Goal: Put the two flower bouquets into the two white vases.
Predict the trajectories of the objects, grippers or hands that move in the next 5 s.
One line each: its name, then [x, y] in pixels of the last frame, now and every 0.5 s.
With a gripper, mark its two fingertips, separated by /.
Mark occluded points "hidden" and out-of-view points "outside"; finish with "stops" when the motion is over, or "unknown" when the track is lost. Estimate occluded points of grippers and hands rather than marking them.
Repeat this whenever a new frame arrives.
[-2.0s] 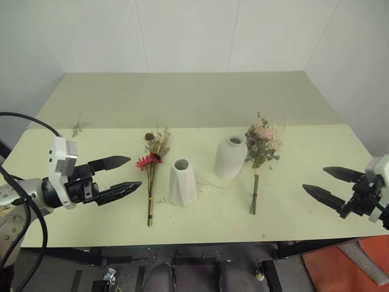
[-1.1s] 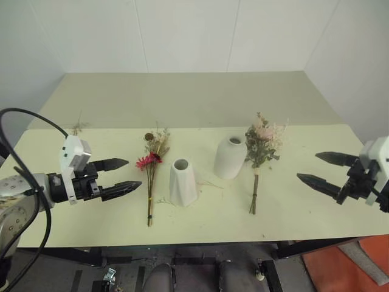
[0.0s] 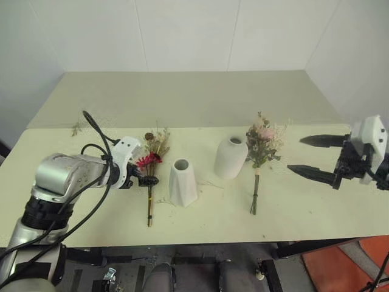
red flower bouquet: [153, 164] [153, 164] [151, 161] [157, 108] [162, 41] [179, 45] [192, 62] [199, 84] [196, 109] [167, 112] [175, 127]
left gripper: [151, 169]/[159, 181] [155, 172]/[161, 181] [154, 174]/[156, 177] [160, 129]/[161, 132] [168, 74]/[170, 77] [183, 82]/[184, 85] [191, 102]/[193, 105] [195, 123]/[197, 127] [186, 139]/[189, 148] [165, 137]/[171, 165] [164, 142]/[164, 167]
right gripper: [300, 141]/[287, 166] [294, 139]/[283, 165] [292, 141]/[283, 168] [292, 145]/[283, 172] [293, 147]/[284, 174] [296, 149]/[288, 177] [297, 150]/[290, 178] [297, 150]/[292, 179] [297, 148]/[291, 177] [296, 145]/[289, 173] [295, 144]/[288, 172]

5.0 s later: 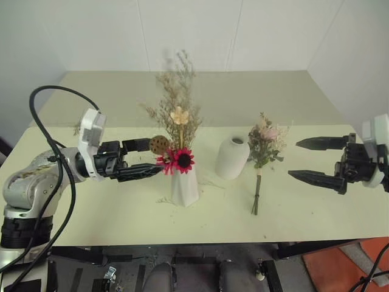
pink rose bouquet: [263, 152] [263, 152] [263, 152] [264, 152] [272, 138] [291, 72] [278, 28] [266, 39] [253, 58] [235, 86] [228, 89]
left gripper: [164, 142]/[164, 167] [148, 125]/[153, 146] [157, 112]/[164, 131] [161, 114]/[166, 134] [163, 113]/[167, 135] [163, 113]/[167, 135] [163, 112]/[167, 134] [163, 113]/[167, 135] [162, 114]/[167, 136] [161, 116]/[164, 138] [153, 125]/[154, 148]
right gripper: [295, 144]/[288, 172] [293, 147]/[283, 173] [275, 162]/[261, 178] [260, 164]/[250, 175] [264, 159]/[261, 162] [279, 102]/[277, 105] [259, 58]/[257, 60] [246, 77]/[243, 80] [239, 98]/[232, 103] [251, 118]/[231, 134] [275, 135]/[261, 157]

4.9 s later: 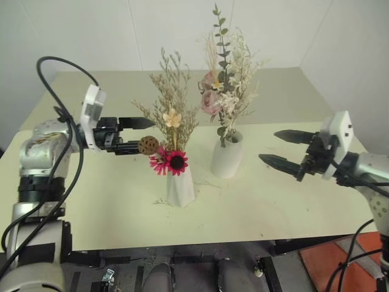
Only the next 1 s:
left gripper: [156, 123]/[156, 146] [143, 131]/[146, 155] [131, 139]/[137, 164]
right gripper: [274, 134]/[258, 156] [282, 139]/[269, 161] [291, 143]/[280, 165]

